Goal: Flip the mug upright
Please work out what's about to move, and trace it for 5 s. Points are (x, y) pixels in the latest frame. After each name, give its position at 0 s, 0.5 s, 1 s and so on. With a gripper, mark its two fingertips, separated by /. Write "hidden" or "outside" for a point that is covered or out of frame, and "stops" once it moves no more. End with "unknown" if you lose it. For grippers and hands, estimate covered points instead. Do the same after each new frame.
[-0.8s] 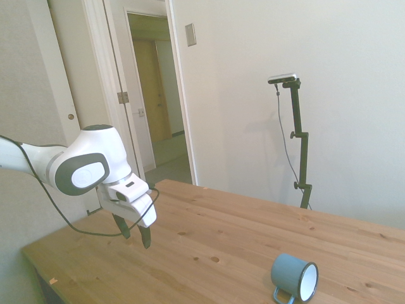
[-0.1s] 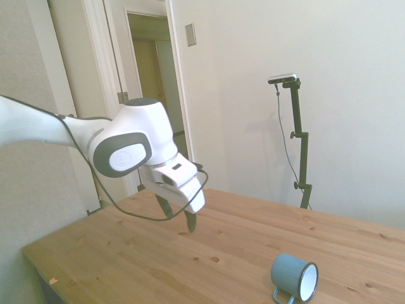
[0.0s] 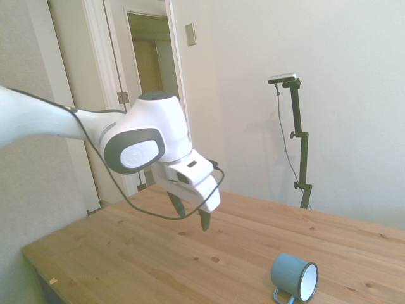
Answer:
blue enamel mug: (294, 279) (294, 279) (294, 279) (294, 279) (294, 279) (294, 279) (293, 278) (290, 277) (287, 277) (285, 273) (285, 261)
gripper: (210, 228)/(189, 214) (259, 235)/(233, 218) (314, 253)/(281, 230) (331, 266)/(296, 240) (325, 283)/(294, 255) (306, 277)/(280, 250) (294, 276)/(270, 248) (285, 270)/(263, 242) (285, 274)/(264, 245) (283, 269)/(268, 248) (279, 263)/(272, 254)

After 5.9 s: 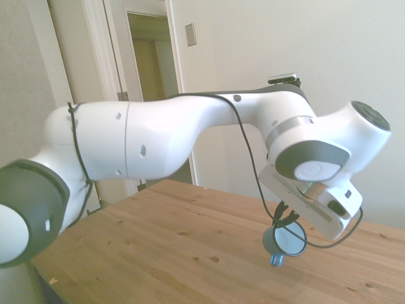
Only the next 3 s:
blue enamel mug: (284, 239) (273, 236) (274, 249) (277, 250) (278, 252) stops
gripper: (276, 226)/(276, 226) (267, 219)/(267, 219) (264, 232)/(264, 232) (263, 234)/(263, 234) (264, 234)/(264, 234) (270, 233)/(261, 230) (251, 211)/(234, 206)

